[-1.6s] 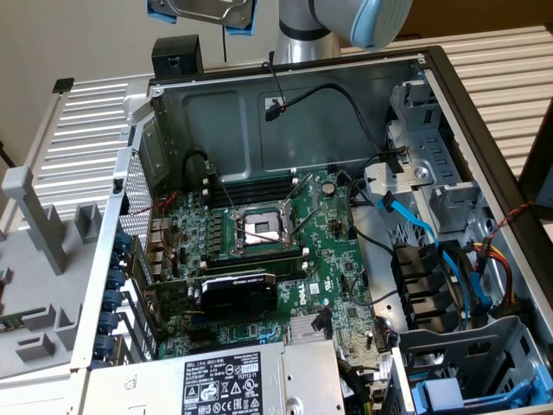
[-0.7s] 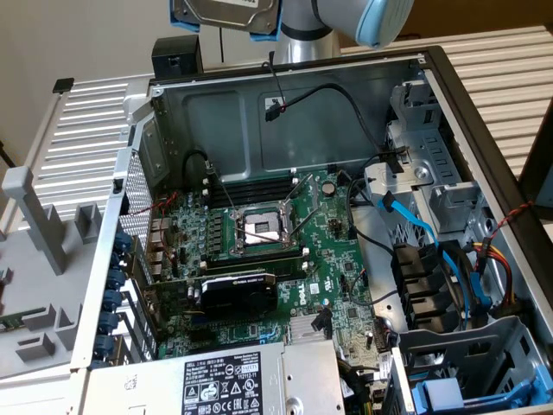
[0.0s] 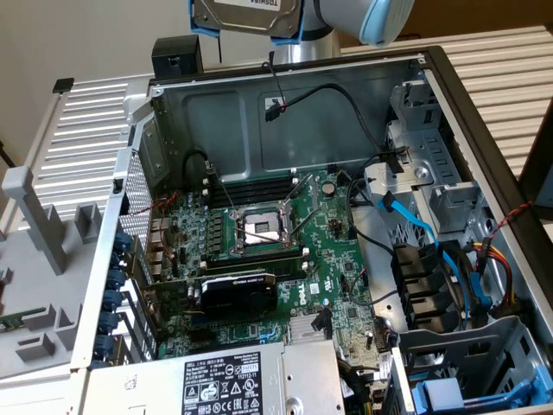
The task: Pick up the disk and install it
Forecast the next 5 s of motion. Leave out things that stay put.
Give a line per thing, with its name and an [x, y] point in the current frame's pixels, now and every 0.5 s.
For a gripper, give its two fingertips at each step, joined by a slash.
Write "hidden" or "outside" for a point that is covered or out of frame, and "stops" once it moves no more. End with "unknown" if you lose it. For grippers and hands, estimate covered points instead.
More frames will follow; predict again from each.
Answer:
hard disk in blue caddy: [246, 10] [261, 11] [275, 13] [287, 14] [299, 16] [310, 18] [318, 21] [326, 25] [336, 26] [349, 27] [365, 26]

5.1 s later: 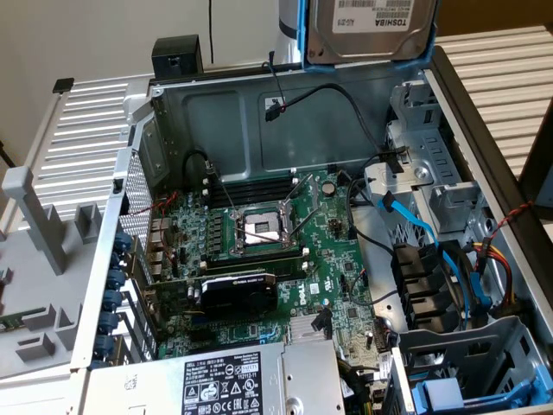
hard disk in blue caddy: [368, 26] [385, 25] [401, 24] [416, 25] [427, 27] [435, 29] [435, 29] [435, 29] [435, 29] [439, 33] [445, 37]

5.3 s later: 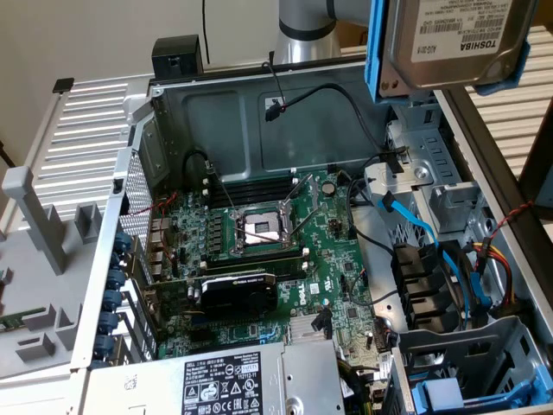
hard disk in blue caddy: [450, 40] [459, 45] [468, 53] [478, 64] [486, 74] [493, 84] [498, 95] [501, 109] [503, 124] [505, 138] [506, 157]

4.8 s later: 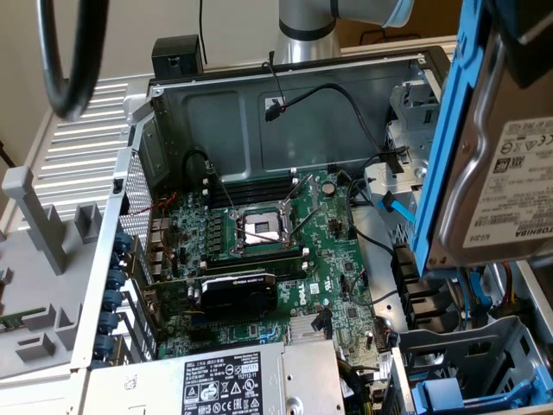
hard disk in blue caddy: [506, 147] [506, 172] [506, 198] [506, 223] [507, 244] [506, 259] [503, 272] [500, 273] [497, 275] [494, 276] [491, 277]
black robot gripper: [541, 78]/[529, 69] [543, 112]/[531, 102] [545, 145]/[533, 134] [548, 179]/[535, 167] [548, 205]/[535, 192] [544, 223]/[531, 209] [537, 237]/[524, 221] [531, 239]/[520, 223] [526, 241]/[515, 225] [521, 243]/[511, 227] [517, 244]/[507, 227]

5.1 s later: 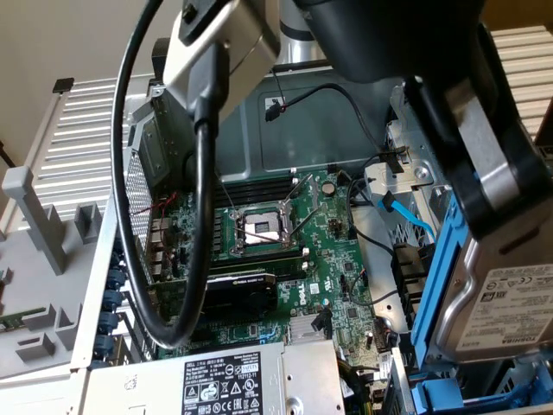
hard disk in blue caddy: [491, 277] [488, 279] [485, 279] [483, 276] [480, 271] [480, 272] [479, 275] [477, 279] stops
black robot gripper: [517, 244]/[506, 227] [513, 246]/[503, 230] [509, 245]/[499, 229] [505, 240]/[495, 223] [500, 233]/[491, 218] [500, 233]/[491, 218] [499, 236]/[490, 220] [498, 242]/[488, 225] stops

